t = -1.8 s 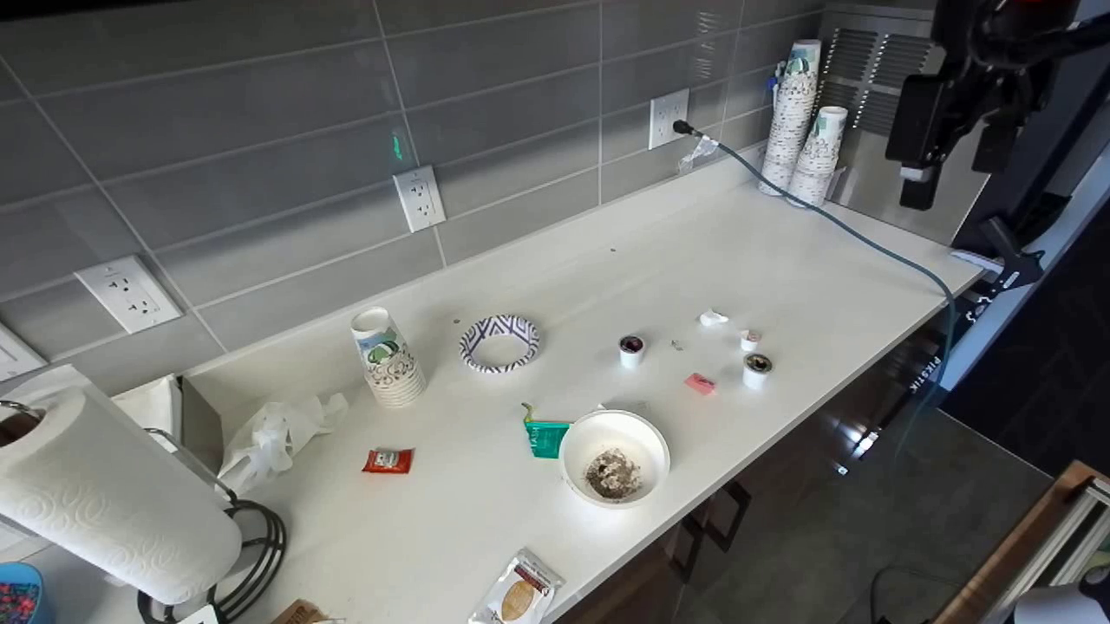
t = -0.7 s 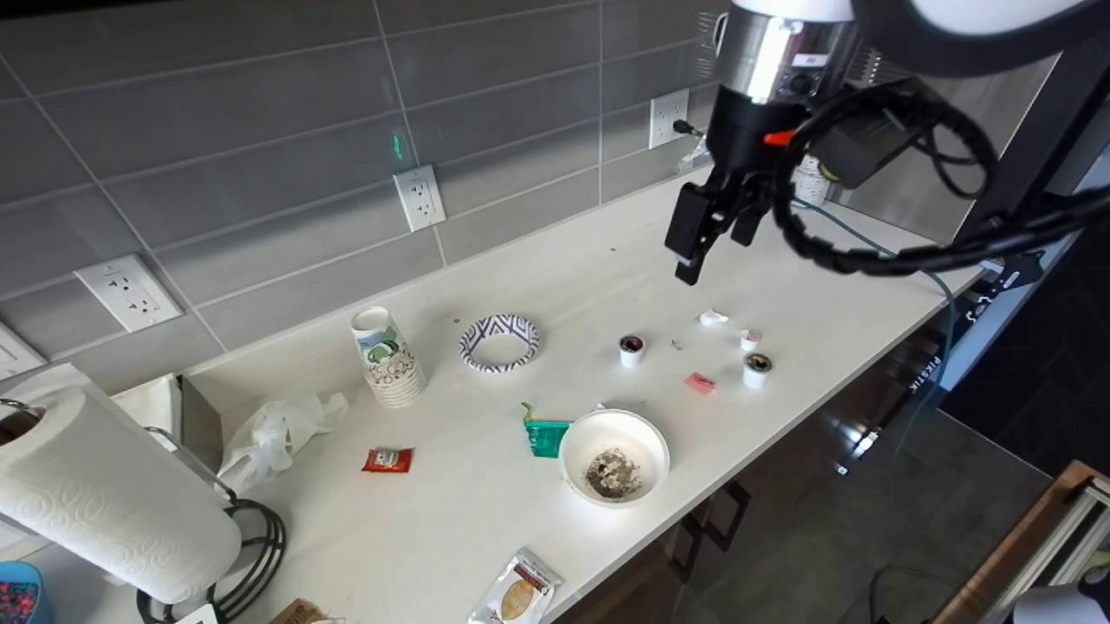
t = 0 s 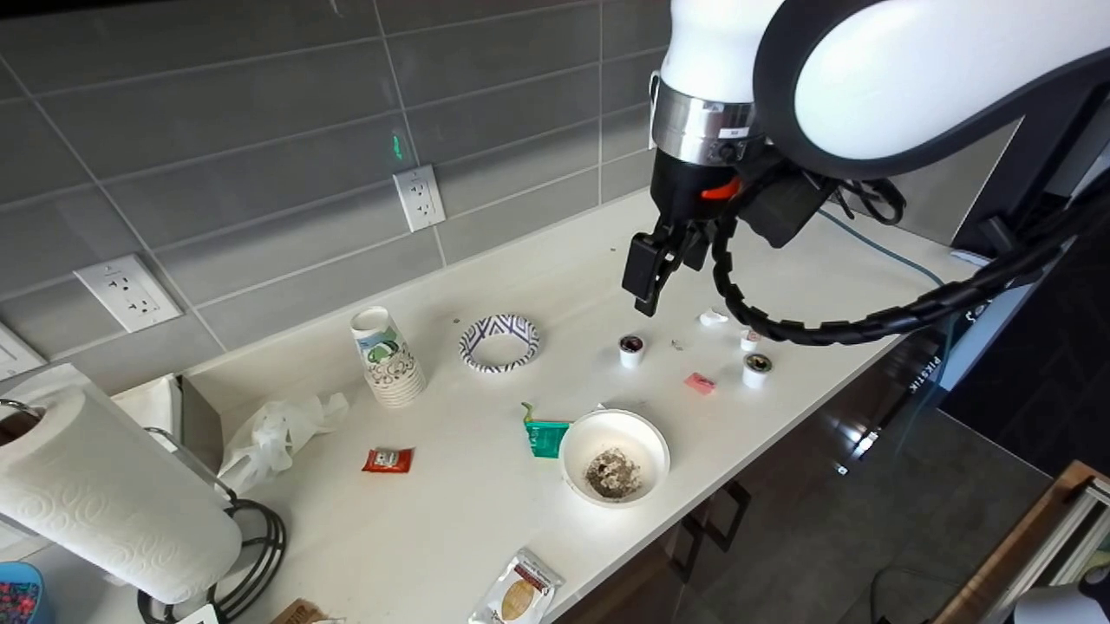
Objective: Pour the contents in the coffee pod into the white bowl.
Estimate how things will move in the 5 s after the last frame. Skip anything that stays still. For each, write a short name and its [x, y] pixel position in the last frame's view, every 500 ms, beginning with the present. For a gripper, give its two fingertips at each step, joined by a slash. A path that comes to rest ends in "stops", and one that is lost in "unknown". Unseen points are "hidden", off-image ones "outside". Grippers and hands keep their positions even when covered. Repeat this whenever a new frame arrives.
gripper: [691, 266]/[649, 308] [656, 291]/[622, 334] [609, 302]/[583, 343] [600, 303]/[575, 344] [598, 312]/[575, 352] [608, 313]/[591, 355] [606, 315]/[595, 358] [606, 319]/[604, 361] [612, 320]/[617, 360] [617, 324]/[623, 362] [618, 328]/[625, 365]

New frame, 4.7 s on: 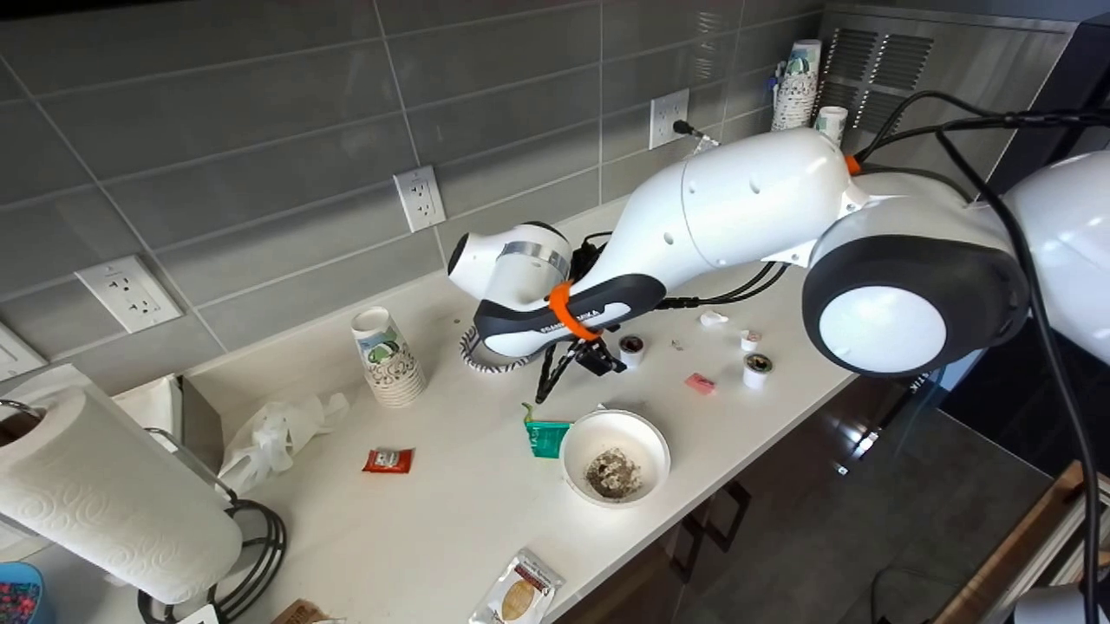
white coffee pod: [631, 350] [631, 350] [631, 350] [631, 350] [631, 350] [632, 350] [634, 348] [634, 335] [625, 321] [615, 337] [596, 361]
gripper: [617, 327]/[623, 364] [618, 328]/[625, 364] [622, 328]/[629, 363] [626, 333]/[632, 359] [629, 338]/[633, 357] [632, 339]/[635, 354] [634, 338]/[637, 351] [631, 329]/[633, 342] [626, 312]/[627, 325] [615, 331]/[615, 343] [597, 357]/[592, 370]

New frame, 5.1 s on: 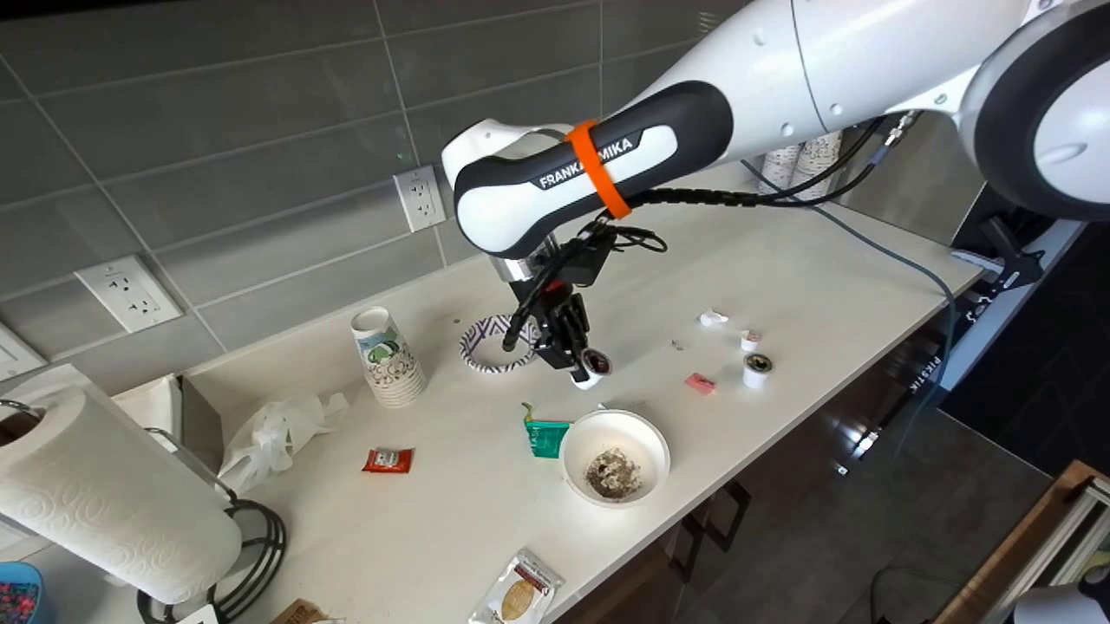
white coffee pod: [590, 367] [585, 388] [598, 404] [610, 413] [600, 409] [590, 409] [599, 408] [608, 407] [598, 412] [589, 411] [587, 406]
gripper: [591, 363]/[586, 376] [584, 380]/[577, 394] [606, 408]/[601, 423] [610, 408]/[605, 422] [597, 401]/[592, 415] [587, 402]/[583, 417] [608, 391]/[604, 406] [607, 395]/[603, 411] [591, 399]/[588, 416] [587, 401]/[584, 417] [584, 389]/[583, 404]

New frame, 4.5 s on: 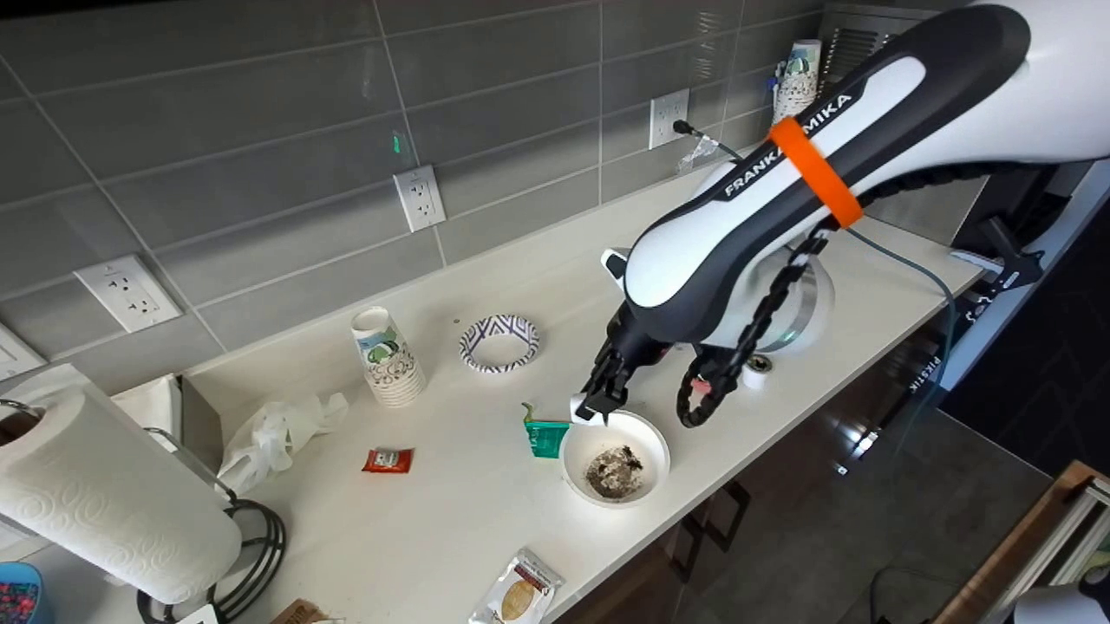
white coffee pod: [588, 411] [587, 405] [584, 403] [582, 400] [584, 398] [588, 401] [593, 403] [603, 407] [614, 410] [595, 393] [577, 378]
gripper: [586, 400]/[584, 416] [584, 389]/[583, 404] [578, 394]/[580, 410] [573, 396]/[577, 411] [582, 389]/[586, 403] [582, 394]/[586, 408] [585, 394]/[588, 411] [604, 400]/[607, 418] [612, 405]/[616, 423] [581, 384]/[583, 401] [572, 371]/[573, 386]

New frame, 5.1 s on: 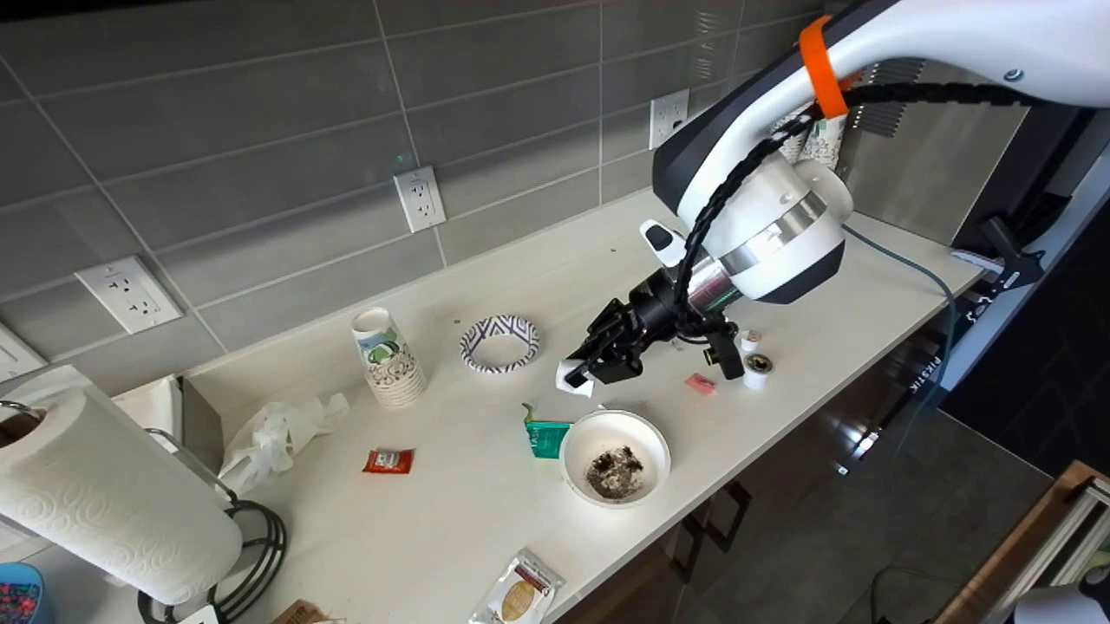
white coffee pod: [574, 376] [571, 377] [568, 378] [570, 376] [573, 374] [576, 372] [578, 357] [585, 350] [585, 373] [589, 372] [594, 371]
gripper: [571, 368]/[572, 383] [569, 367]/[572, 383] [563, 369]/[567, 385] [565, 364]/[572, 379] [575, 371]/[581, 385] [571, 365]/[578, 380] [573, 350]/[581, 364] [579, 341]/[588, 354] [580, 366]/[586, 381] [579, 371]/[583, 388] [588, 364]/[591, 382]

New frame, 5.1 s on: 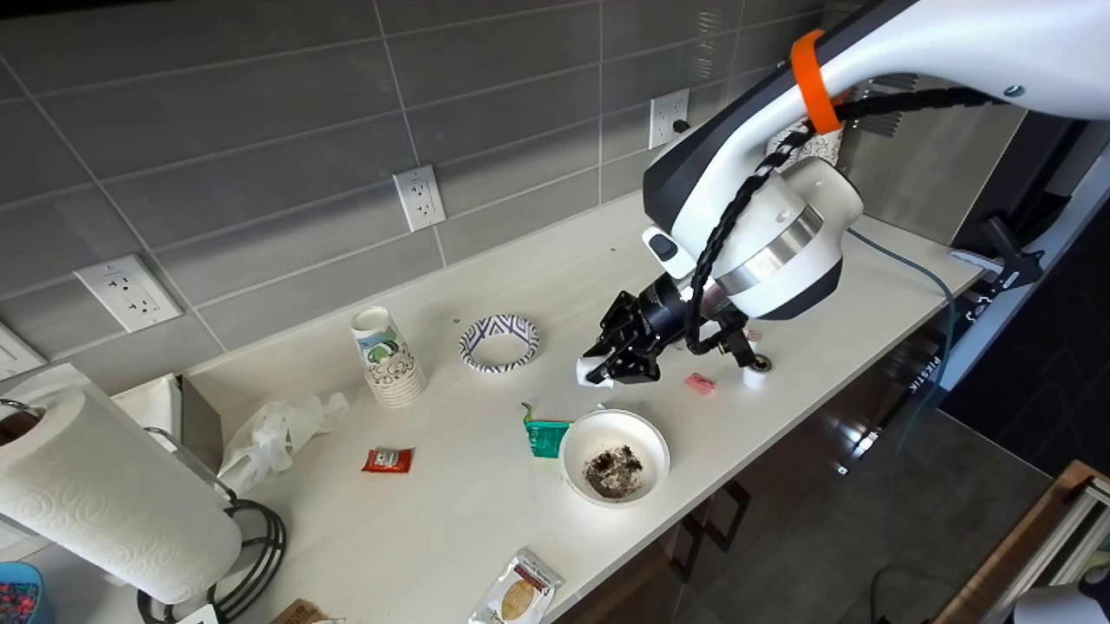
white coffee pod: [595, 371] [613, 364] [631, 357] [638, 337] [642, 326] [660, 333] [678, 340] hidden hidden [716, 352] [716, 354]
gripper: [589, 363]/[593, 381] [602, 365]/[606, 383] [623, 349]/[626, 366] [630, 329]/[635, 346] [634, 316]/[639, 332] [655, 317]/[660, 334] [680, 323]/[684, 340] [696, 328]/[700, 344] [704, 337]/[708, 353] [707, 344]/[711, 360] [714, 349]/[717, 364]

